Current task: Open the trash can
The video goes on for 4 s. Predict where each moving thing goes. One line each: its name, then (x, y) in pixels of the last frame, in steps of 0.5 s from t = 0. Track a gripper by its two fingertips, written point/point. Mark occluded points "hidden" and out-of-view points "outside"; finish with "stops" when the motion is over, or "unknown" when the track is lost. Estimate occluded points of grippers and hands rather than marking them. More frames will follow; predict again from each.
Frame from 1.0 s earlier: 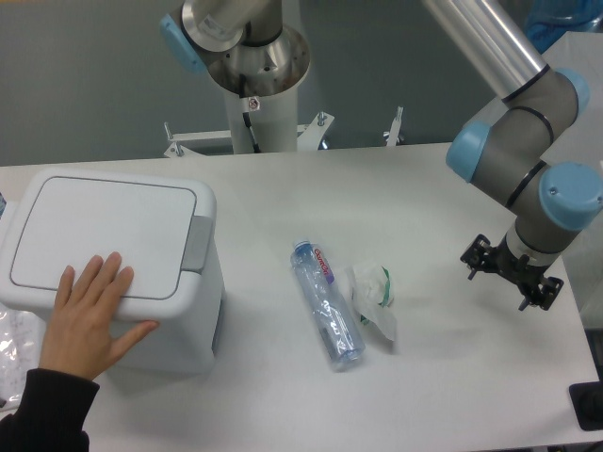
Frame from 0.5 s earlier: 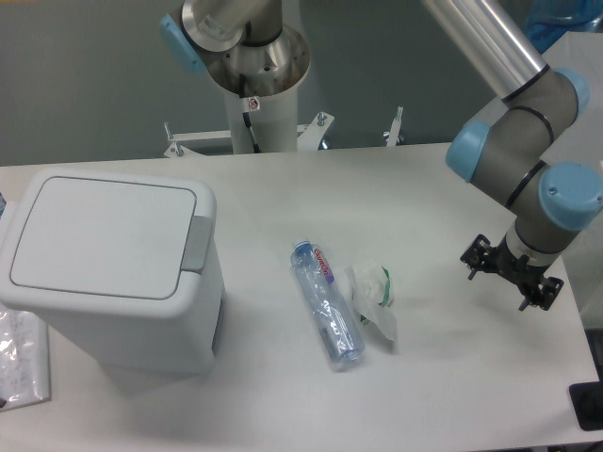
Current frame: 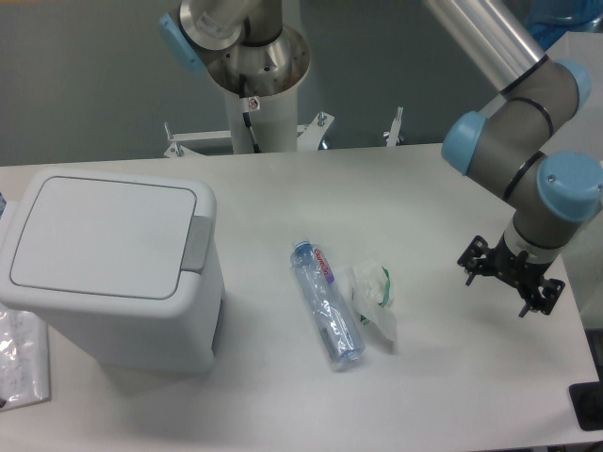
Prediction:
white trash can lid: (103, 236) (103, 236) (103, 236) (103, 236) (103, 236) (78, 223) (26, 195) (17, 196) (17, 196)
gripper: (530, 303)/(481, 276) (504, 329)/(445, 310) (437, 316)/(374, 291) (338, 290)/(274, 255) (285, 282)/(223, 245) (272, 286)/(213, 252) (273, 289)/(213, 255) (307, 295)/(242, 262) (433, 304)/(373, 282)

